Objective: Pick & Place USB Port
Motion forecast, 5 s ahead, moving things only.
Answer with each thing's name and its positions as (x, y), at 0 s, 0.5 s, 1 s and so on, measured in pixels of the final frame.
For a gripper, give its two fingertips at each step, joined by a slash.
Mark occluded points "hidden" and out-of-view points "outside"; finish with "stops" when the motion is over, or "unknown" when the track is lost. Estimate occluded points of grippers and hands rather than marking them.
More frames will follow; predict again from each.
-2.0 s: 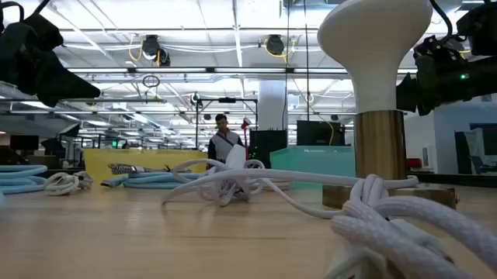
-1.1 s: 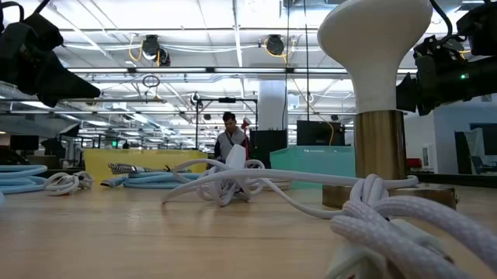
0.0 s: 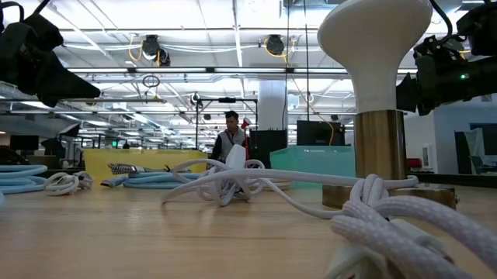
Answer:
robot's left gripper: (100, 92)/(99, 90) (100, 92)/(99, 90) (100, 92)/(99, 90) (100, 92)/(99, 90) (107, 69)/(108, 68) outside outside (101, 16)/(102, 15) (86, 82)/(87, 81) (116, 108)/(123, 101) (49, 105)/(38, 99)
robot's right gripper: (374, 118)/(374, 118) (374, 118)/(374, 118) (374, 118)/(374, 118) (371, 83)/(371, 83) outside outside outside outside/(324, 1) (315, 28)/(318, 31) (320, 30)/(323, 34) (320, 31)/(323, 35)

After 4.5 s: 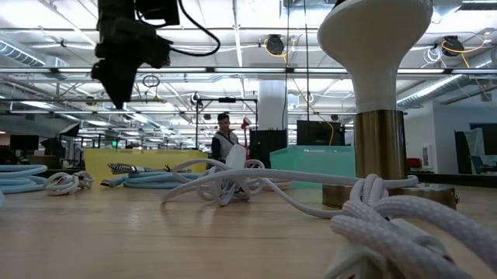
light blue coiled cable: (12, 179) (12, 179) (12, 179) (16, 179) (34, 181) (42, 181) (40, 179) (37, 176) (65, 154) (139, 103) (164, 118)
white cable bundle with black tie: (68, 183) (68, 183) (68, 183) (72, 183) (93, 184) (131, 184) (139, 184) stops
robot's left gripper: (116, 108)/(123, 101) (49, 105)/(38, 99) outside outside (30, 186)/(32, 187) (52, 157)/(58, 155) (41, 162)/(37, 167) (16, 190)/(7, 199) (37, 130)/(38, 130) (124, 96)/(126, 96) (146, 126)/(148, 126)
robot's right gripper: (320, 30)/(323, 34) (320, 31)/(323, 35) (322, 33)/(325, 38) (321, 31)/(324, 36) (317, 24)/(319, 30) (314, 19)/(317, 25) (315, 20)/(318, 26) (315, 19)/(317, 26) (314, 18)/(317, 25) (312, 12)/(314, 20) outside/(314, 3)

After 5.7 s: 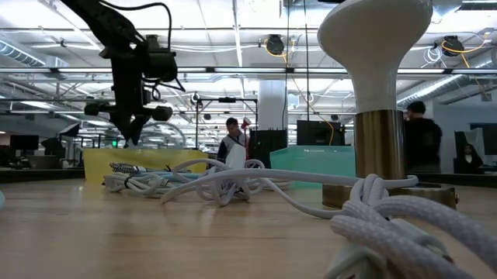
robot's left gripper: (134, 145)/(139, 145) (164, 109)/(175, 107) (151, 91)/(163, 86) (134, 130)/(148, 129) (145, 167)/(158, 170) (155, 178)/(157, 178) (219, 42)/(219, 41) outside outside outside outside
robot's right gripper: outside outside outside outside/(312, 2) outside/(312, 4) outside/(313, 4) outside outside outside outside outside

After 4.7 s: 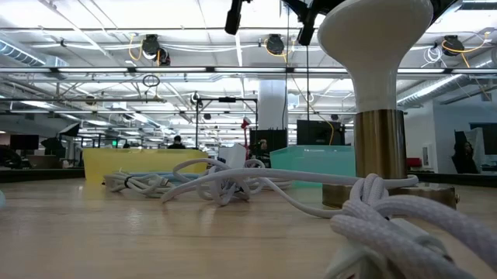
black and white braided cable: hidden hidden (337, 81) (336, 102) (333, 122) hidden hidden hidden hidden hidden hidden
robot's right gripper: outside outside (317, 88)/(318, 90) (323, 100)/(329, 107) (320, 98)/(330, 108) (331, 115)/(332, 115) (336, 109)/(336, 110) (349, 119)/(351, 127) (366, 144)/(367, 148) (372, 162)/(371, 161) (362, 154)/(362, 154)

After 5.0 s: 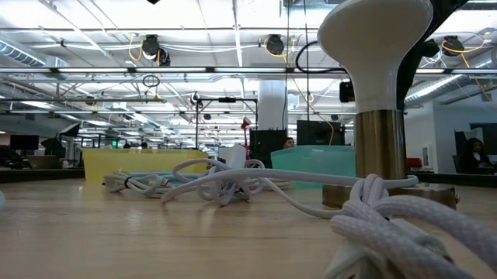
teal plastic bin: (327, 166) (317, 166) (308, 166) stops
robot's left gripper: outside outside outside outside (179, 67)/(185, 61) (179, 114)/(185, 108) (168, 129)/(172, 123) (172, 128)/(176, 125) (160, 151)/(161, 153) (159, 182)/(157, 188) (157, 192)/(157, 193)
robot's right gripper: (362, 154)/(362, 154) (326, 133)/(328, 134) (300, 138)/(304, 143) (294, 127)/(304, 140) (300, 25)/(299, 37) outside outside outside outside stops

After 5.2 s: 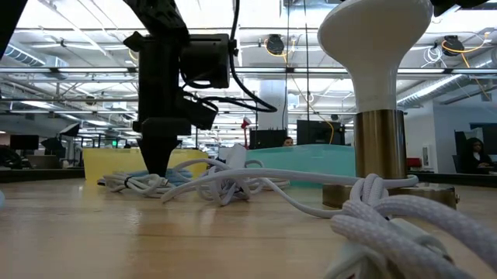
light blue coiled cable: (151, 178) (154, 162) (158, 147) (159, 136) (155, 148) (152, 157) (152, 157) (151, 158) hidden hidden hidden
robot's left gripper: (158, 189)/(158, 190) (182, 88)/(182, 88) (170, 104)/(171, 104) (181, 128)/(181, 128) (171, 147)/(173, 146) (178, 136)/(188, 134) (169, 137)/(169, 137) (152, 153)/(152, 153) (177, 144)/(177, 144) (208, 63)/(209, 60) (206, 128)/(221, 110)
robot's right gripper: outside outside outside outside outside outside outside outside outside outside outside/(315, 5)

